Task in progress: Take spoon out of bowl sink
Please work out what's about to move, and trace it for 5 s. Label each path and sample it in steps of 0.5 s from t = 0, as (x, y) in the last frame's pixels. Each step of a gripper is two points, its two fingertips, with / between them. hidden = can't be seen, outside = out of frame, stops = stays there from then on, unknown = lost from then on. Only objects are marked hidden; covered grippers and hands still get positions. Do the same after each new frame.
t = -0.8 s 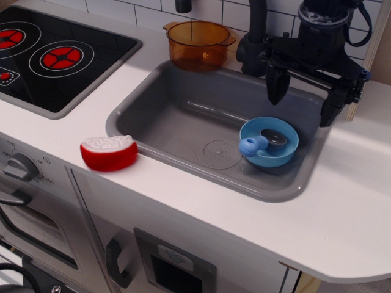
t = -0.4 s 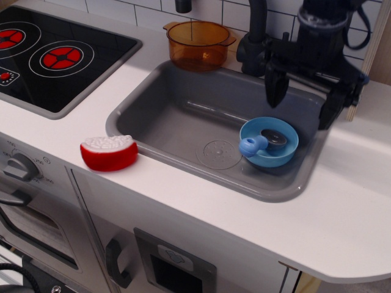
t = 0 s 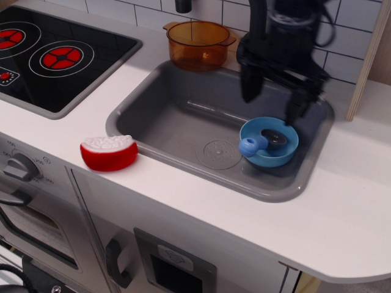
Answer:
blue-handled spoon: (262, 143) (262, 143) (262, 143) (262, 143) (263, 143) (268, 137) (269, 114) (231, 108) (195, 113) (181, 125) (181, 134)
black robot gripper: (247, 101)/(290, 125) (236, 109)/(275, 133) (231, 120)/(267, 146) (233, 135)/(265, 162) (239, 146)/(258, 162) (246, 142)/(266, 156) (249, 121)/(269, 133) (210, 117)/(231, 127) (174, 122)/(195, 132) (159, 134)/(182, 146) (160, 135)/(192, 151)

